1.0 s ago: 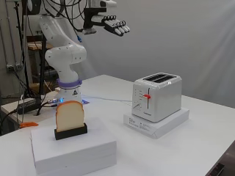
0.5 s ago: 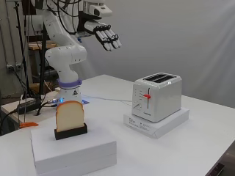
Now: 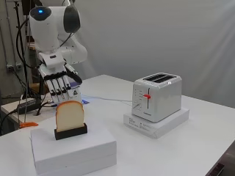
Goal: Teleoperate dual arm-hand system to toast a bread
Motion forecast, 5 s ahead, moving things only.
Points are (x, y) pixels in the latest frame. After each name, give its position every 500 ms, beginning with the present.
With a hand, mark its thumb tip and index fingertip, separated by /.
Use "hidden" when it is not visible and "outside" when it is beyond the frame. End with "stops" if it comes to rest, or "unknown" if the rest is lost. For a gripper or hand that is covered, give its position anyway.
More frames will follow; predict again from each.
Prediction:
slice of toy bread: (70, 118) (70, 118) (70, 118) (68, 117) (86, 99) (129, 77) (159, 69) (164, 67) (163, 68) (163, 66) (163, 70)
white five-fingered robot hand: (80, 83)/(72, 97) (82, 80)/(77, 93) (78, 74)/(68, 84) (73, 97)/(68, 104) (87, 89)/(88, 92) (125, 68)/(133, 71) (151, 62)/(163, 65) (158, 60)/(168, 63) (156, 60)/(167, 64) (156, 59)/(167, 61) (158, 63)/(168, 65)

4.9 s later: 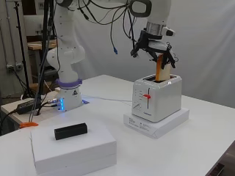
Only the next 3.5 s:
slice of toy bread: (163, 68) (163, 78) (163, 83) (163, 83) (163, 83) (163, 83) (162, 87) (162, 91)
red toaster lever: (147, 96) (147, 96) (147, 96) (147, 96) (148, 97) (147, 97) (147, 103) (147, 107)
white five-fingered robot hand: (158, 61)/(168, 64) (158, 70)/(171, 71) (137, 80)/(140, 90) (154, 85)/(163, 93) (149, 89)/(155, 96) (144, 91)/(149, 98) (144, 95)/(149, 102) (144, 98)/(150, 106)

